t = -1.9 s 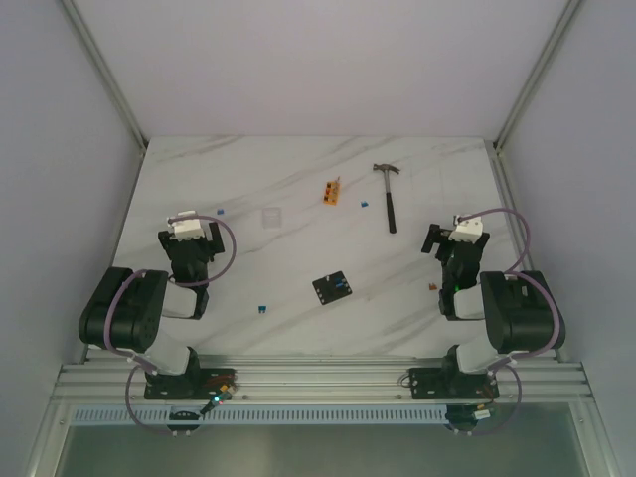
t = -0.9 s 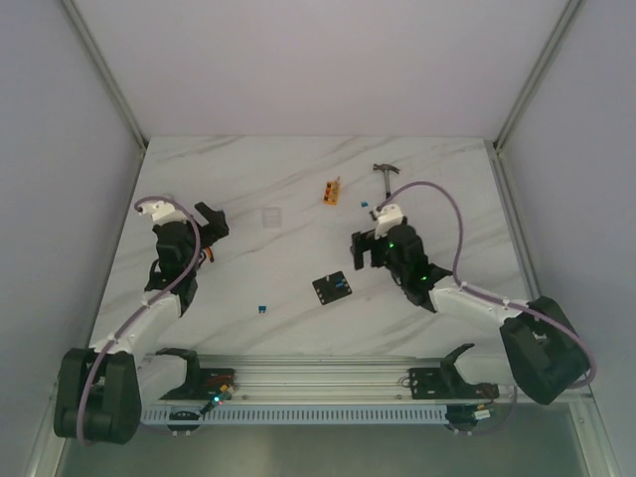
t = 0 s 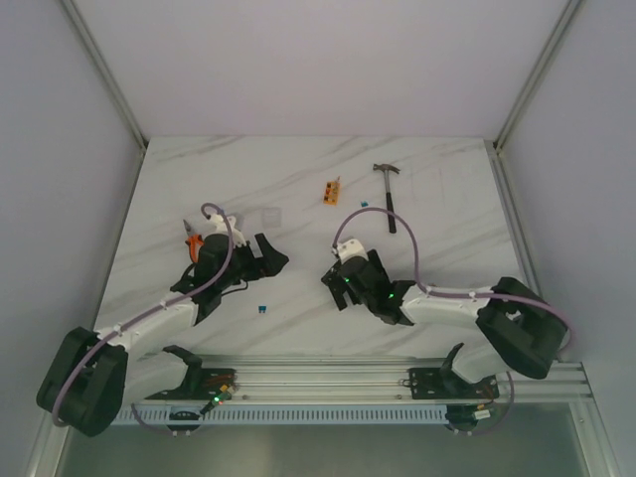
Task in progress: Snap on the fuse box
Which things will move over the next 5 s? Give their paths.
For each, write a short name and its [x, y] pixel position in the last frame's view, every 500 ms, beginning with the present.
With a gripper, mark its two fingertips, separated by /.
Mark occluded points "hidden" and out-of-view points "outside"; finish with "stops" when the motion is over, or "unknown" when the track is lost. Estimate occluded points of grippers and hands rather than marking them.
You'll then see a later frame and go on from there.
robot's right gripper: [338, 291]/[367, 275] [345, 273]/[375, 266] [340, 267]/[355, 265] [332, 272]/[347, 269] [382, 262]/[407, 264] [418, 277]/[442, 285] [419, 282]/[439, 288] [413, 287]/[431, 292] [421, 285]/[437, 290] stops

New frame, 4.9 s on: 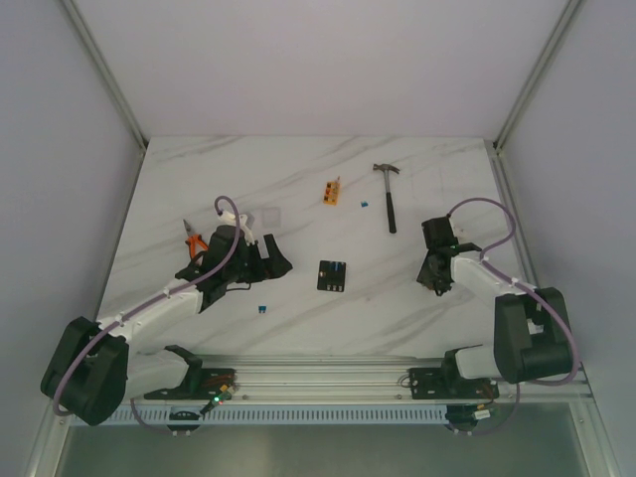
robot's right gripper: [425, 284]/[434, 287] [411, 281]/[417, 282] [399, 274]/[412, 275] [405, 279]/[424, 285] [400, 279]/[417, 283] [404, 282]/[419, 285] [404, 281]/[417, 285] [405, 281]/[415, 285] [405, 282]/[414, 286] [406, 283]/[412, 285] [389, 282]/[396, 282]

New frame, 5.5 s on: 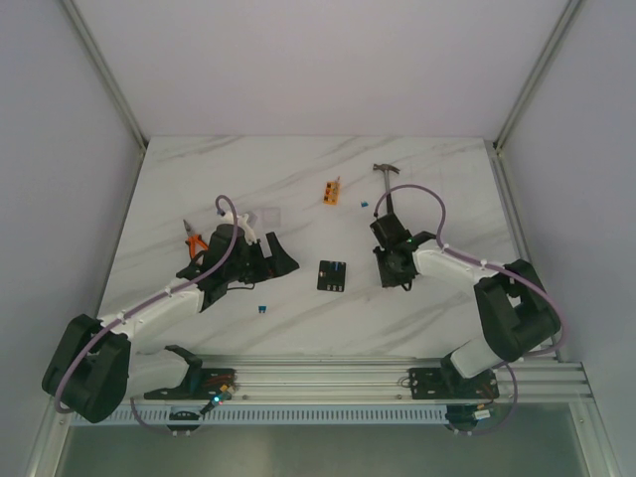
robot's left gripper: [273, 271]/[297, 265] [273, 271]/[297, 264] [274, 271]/[297, 264] [274, 271]/[297, 264] [274, 271]/[297, 264] [274, 271]/[297, 264] [276, 268]/[299, 261] [296, 259]/[313, 254] [312, 258]/[321, 255] [320, 260]/[326, 259] [322, 260]/[326, 259]
robot's right gripper: [386, 285]/[393, 284] [385, 286]/[396, 286] [386, 285]/[397, 288] [388, 286]/[397, 288] [386, 285]/[395, 285] [385, 285]/[393, 284] [382, 286]/[389, 285] [345, 274]/[351, 270] [327, 264]/[332, 259] [323, 266]/[328, 260] [322, 265]/[326, 260]

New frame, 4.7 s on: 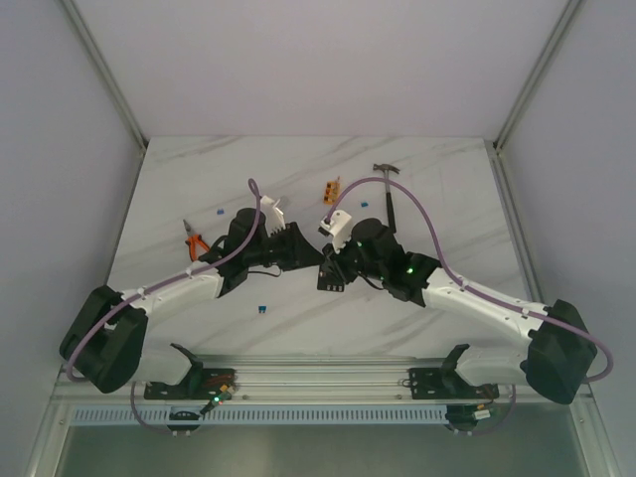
small orange fuse: hidden hidden hidden hidden hidden [306, 233] [307, 229] [308, 231] [309, 234] [331, 241] [352, 261]
robot's left gripper: [322, 261]/[327, 259] [322, 260]/[325, 259] [323, 259]/[323, 259] [316, 252]/[316, 252] [306, 240]/[306, 240] [303, 228]/[303, 228] [303, 222]/[303, 222] [305, 223]/[305, 223] [304, 230]/[304, 229] [300, 252]/[313, 247] [310, 275]/[325, 271]
robot's right gripper: [323, 267]/[328, 261] [321, 265]/[326, 260] [320, 265]/[325, 260] [316, 266]/[327, 255] [320, 241]/[331, 237] [312, 233]/[317, 230] [310, 226]/[312, 225] [310, 223]/[310, 223] [312, 229]/[313, 229] [333, 236]/[334, 236] [352, 254]/[354, 254]

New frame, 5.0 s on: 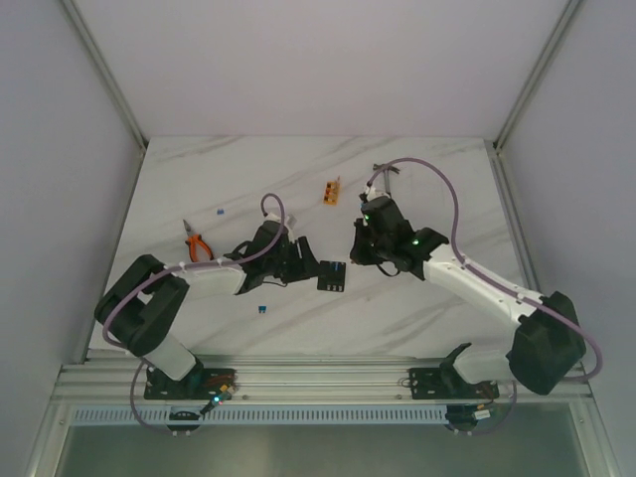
robot's left gripper: [310, 276]/[325, 272] [320, 284]/[329, 282] [316, 282]/[328, 278] [300, 278]/[320, 269] stops
robot's right gripper: [352, 255]/[354, 255] [349, 260]/[351, 259] [343, 259]/[345, 258] stops

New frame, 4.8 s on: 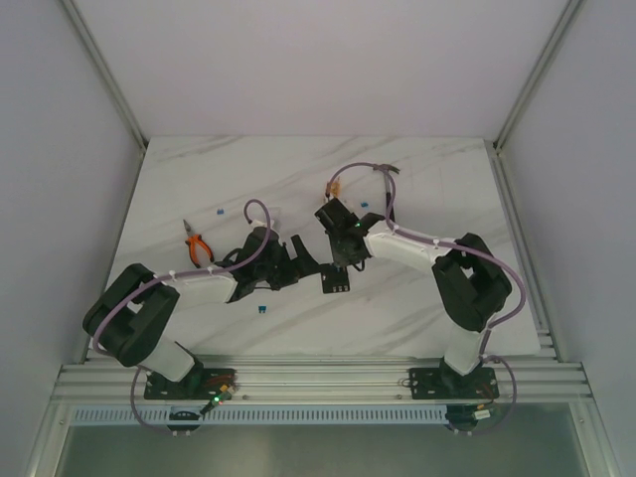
robot's left gripper: [298, 279]/[321, 269] [301, 282]/[323, 272] [310, 281]/[329, 274] [315, 282]/[325, 278] [318, 282]/[327, 279] [319, 282]/[327, 279] [320, 282]/[327, 279] [319, 283]/[328, 280] [319, 283]/[328, 280] [319, 283]/[328, 280] [319, 277]/[328, 274]
robot's right gripper: [342, 264]/[344, 263] [342, 263]/[347, 262] [344, 266]/[347, 265] [344, 266]/[344, 266] [344, 267]/[345, 267] [345, 268]/[345, 268] [344, 267]/[344, 267] [341, 259]/[343, 258] [345, 268]/[346, 268] [345, 270]/[345, 270] [349, 255]/[354, 254]

